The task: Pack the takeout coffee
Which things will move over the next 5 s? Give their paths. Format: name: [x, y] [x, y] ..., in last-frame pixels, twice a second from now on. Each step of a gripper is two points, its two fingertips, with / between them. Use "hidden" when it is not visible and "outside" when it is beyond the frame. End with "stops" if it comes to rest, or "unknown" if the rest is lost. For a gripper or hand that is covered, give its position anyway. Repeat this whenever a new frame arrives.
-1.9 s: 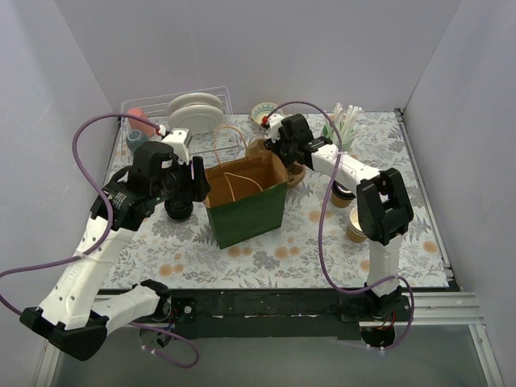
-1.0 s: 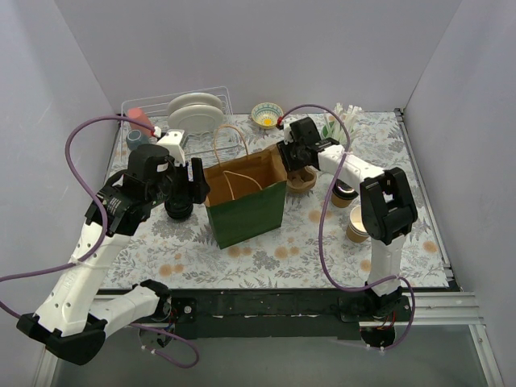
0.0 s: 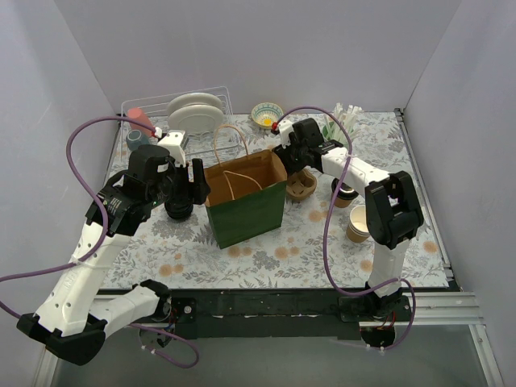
green paper bag: [245, 198] [245, 198] [245, 198] [245, 198] [245, 198] [245, 198] [245, 198] [245, 198] [243, 197] [245, 202] [250, 207]
cardboard cup carrier: [291, 173] [291, 173] [291, 173] [292, 172] [292, 170] [293, 167] [299, 124] [278, 135] [265, 138] [261, 146] [254, 159]
robot's left gripper: [185, 186]/[208, 188] [185, 186]/[209, 188] [181, 184]/[206, 186] [178, 185]/[203, 186] [178, 185]/[203, 186] [179, 186]/[204, 186] [187, 190]/[205, 187] [196, 192]/[204, 191] [201, 187]/[203, 187] [207, 196]/[209, 196] [210, 197]/[212, 197]
robot's right gripper: [281, 171]/[291, 163] [284, 172]/[290, 168] [285, 172]/[292, 168] [287, 172]/[294, 168] [288, 171]/[294, 167] [289, 167]/[296, 163] [296, 121]/[304, 116] [276, 141]/[281, 131] [265, 143]/[269, 132] [261, 156]/[265, 145] [250, 165]/[253, 155]

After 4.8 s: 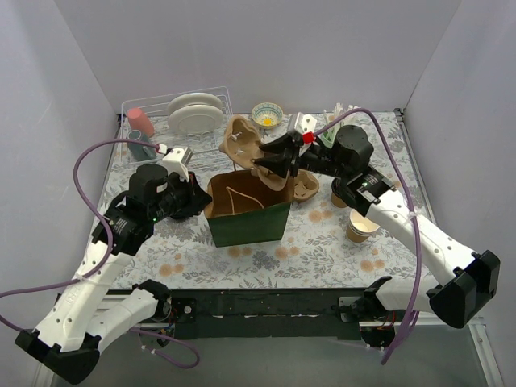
green paper bag: [249, 207] [251, 208] [252, 208] [254, 207] [254, 205] [253, 203] [251, 202] [248, 198] [246, 193] stops
cardboard cup carrier: [255, 152] [252, 171] [249, 186] [248, 194] [248, 199] [247, 202] [247, 207] hidden hidden hidden hidden
robot's left gripper: [210, 197]/[211, 197] [211, 196]/[213, 197] [212, 194]/[214, 194] [213, 192]/[215, 192] [215, 191]/[217, 191] [216, 192]/[218, 192] [213, 196]/[215, 195] [203, 197]/[207, 197] [191, 190]/[208, 186] [189, 183]/[209, 177] [198, 180]/[216, 173]
robot's right gripper: [254, 159]/[258, 148] [250, 179]/[253, 168] [253, 191]/[255, 181] [254, 203]/[256, 193] [253, 209]/[254, 200] [253, 210]/[255, 201] [252, 215]/[257, 198] [242, 198]/[250, 180] [249, 175]/[261, 161] [278, 155]/[296, 147] [295, 165]/[313, 160]

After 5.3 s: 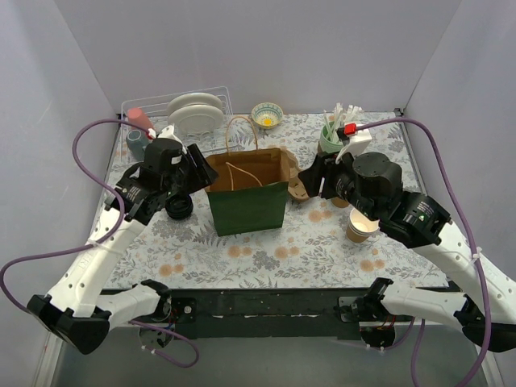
green paper bag: [246, 192] [246, 192] [248, 194] [255, 204] [256, 208] [254, 209] [255, 218] [252, 225] stops
robot's left gripper: [202, 180]/[216, 174] [204, 188]/[217, 182] [201, 182]/[217, 175] [201, 187]/[216, 179] [202, 198]/[214, 190] [210, 197]/[211, 196] [213, 203]/[214, 203] [213, 209]/[214, 210] [213, 213]/[215, 214] stops
robot's right gripper: [299, 173]/[317, 169] [286, 171]/[305, 166] [289, 166]/[300, 163] [295, 183]/[295, 183] [295, 190]/[295, 190] [292, 193]/[296, 191] [306, 176]/[327, 168] [326, 173]/[351, 171] [341, 180]/[368, 180] [337, 186]/[362, 184] [335, 187]/[359, 185]

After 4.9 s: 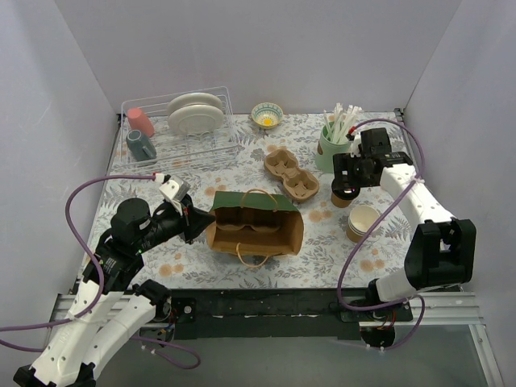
coffee cup with black lid: [344, 191] [346, 193] [348, 187] [322, 148] hidden hidden hidden hidden hidden hidden hidden
robot's left gripper: [214, 215]/[215, 216] [214, 215]/[215, 216] [213, 214]/[214, 215] [214, 214]/[216, 214] [216, 213]/[217, 213] [214, 212]/[216, 213] [216, 211]/[217, 212] [219, 213]/[220, 213] [222, 218]/[223, 219] stops
robot's right gripper: [335, 187]/[359, 184] [336, 187]/[358, 185] [340, 186]/[360, 184] [319, 144]/[340, 134] [294, 169]/[301, 144] [272, 213]/[274, 186] [253, 233]/[257, 205] [259, 236]/[261, 210] [253, 240]/[254, 215] [251, 241]/[247, 218] [252, 238]/[249, 215]

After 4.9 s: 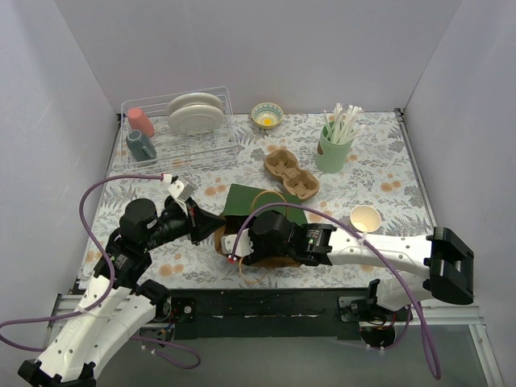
green paper bag: [261, 227] [263, 228] [259, 227] [257, 224] [258, 223] [258, 223] [257, 223] [256, 221] stops
robot's right gripper: [252, 238]/[249, 216] [255, 236]/[253, 213] [271, 242]/[268, 220] [274, 241]/[272, 219] [274, 233]/[273, 212] [271, 230]/[270, 209] [271, 231]/[269, 211] [268, 228]/[267, 207] [265, 225]/[266, 204] stops

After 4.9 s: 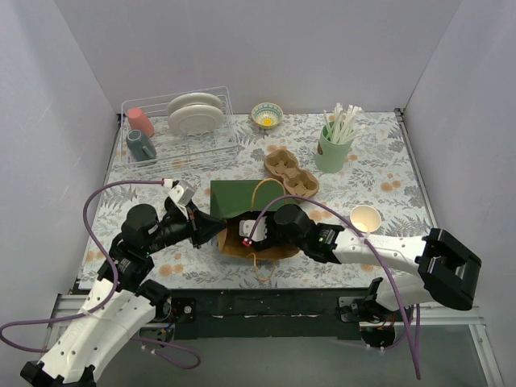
green paper bag: [254, 219] [259, 221] [262, 224] [264, 225] [263, 222] [260, 218] [255, 214] [251, 211] [247, 205] stops
robot's left gripper: [226, 223]/[227, 224] [226, 220]/[227, 221] [226, 219]/[227, 220] [226, 216]/[227, 217] [225, 218]/[226, 219] [224, 217]/[225, 218] [221, 216]/[222, 216] [214, 208]/[220, 210] [206, 202]/[220, 206] [197, 191]/[222, 200] [187, 183]/[217, 190]
robot's right gripper: [263, 226]/[265, 202] [267, 231]/[269, 203] [269, 230]/[271, 203] [269, 232]/[270, 203] [267, 232]/[268, 202] [265, 223]/[268, 194] [265, 210]/[272, 184] [264, 195]/[274, 172] [263, 169]/[279, 147] [268, 152]/[290, 137] [322, 137]/[346, 133]

